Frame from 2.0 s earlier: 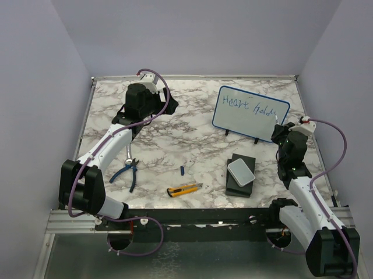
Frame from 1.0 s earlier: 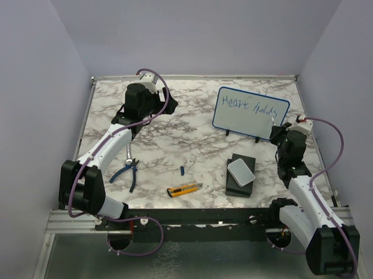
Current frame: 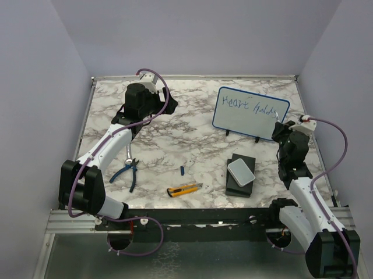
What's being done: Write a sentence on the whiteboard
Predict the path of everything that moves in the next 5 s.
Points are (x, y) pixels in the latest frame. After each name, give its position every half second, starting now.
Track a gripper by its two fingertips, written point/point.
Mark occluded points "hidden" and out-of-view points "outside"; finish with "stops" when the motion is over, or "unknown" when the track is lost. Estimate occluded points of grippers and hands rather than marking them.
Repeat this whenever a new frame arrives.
white marker pen: (279, 120) (280, 120) (279, 119) (277, 119) (285, 115) (279, 116) (262, 120) (241, 122) (228, 123) (229, 124) (230, 126)
robot's left gripper: (161, 101)/(177, 102) (161, 101)/(177, 102) (161, 101)/(177, 102) (161, 101)/(177, 102) (161, 101)/(177, 102) (161, 101)/(177, 102) (158, 111)/(174, 112) (157, 115)/(173, 116) stops
robot's right gripper: (279, 123)/(280, 123) (282, 122)/(282, 122) (280, 122)/(280, 122) (277, 121)/(278, 121) (288, 117)/(289, 117) (280, 119)/(281, 119) (264, 122)/(265, 122) (234, 127)/(235, 127) (229, 122)/(229, 122) (232, 120)/(232, 120) (232, 123)/(232, 123)

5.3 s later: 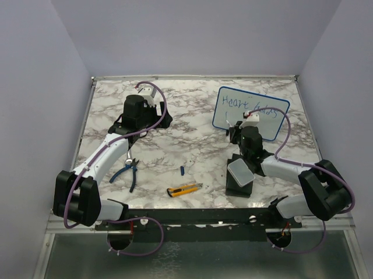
white marker pen: (231, 127) (231, 128) (231, 127) (233, 126) (234, 125) (234, 128) stops
robot's right gripper: (231, 128)/(232, 128) (231, 129)/(231, 129) (232, 129)/(232, 129) (233, 126)/(233, 126) (234, 125)/(235, 125) (235, 129)/(235, 129) (234, 130)/(235, 130) (236, 129)/(237, 129) (239, 128)/(240, 128) (240, 130)/(240, 130) (237, 130)/(238, 130)

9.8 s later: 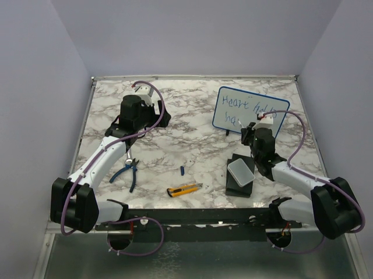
white marker pen: (242, 127) (240, 137) (242, 131) (243, 128) (246, 126) (247, 126) (244, 130) (248, 127) stops
robot's right gripper: (244, 129)/(245, 129) (241, 138)/(242, 138) (243, 133)/(244, 133) (244, 129)/(245, 129) (246, 127)/(247, 127) (248, 128)/(249, 128) (245, 132)/(246, 132) (246, 128)/(247, 129) (250, 128)/(251, 128) stops

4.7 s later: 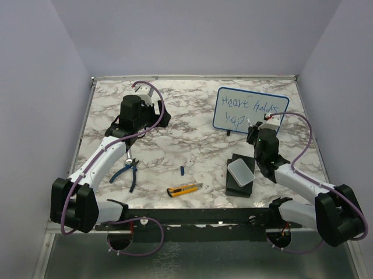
white marker pen: (251, 126) (249, 127) (247, 132) (246, 134) (248, 129) (250, 125) (253, 123) (255, 124) (253, 126) (250, 129) (249, 127)
robot's right gripper: (252, 127)/(252, 127) (251, 128)/(251, 128) (248, 133)/(249, 134) (247, 137)/(248, 137) (250, 131)/(250, 132) (251, 125)/(252, 126) (255, 125)/(255, 125) (257, 125)/(257, 125) (255, 127)/(256, 128) (251, 130)/(252, 130) (250, 129)/(251, 130)

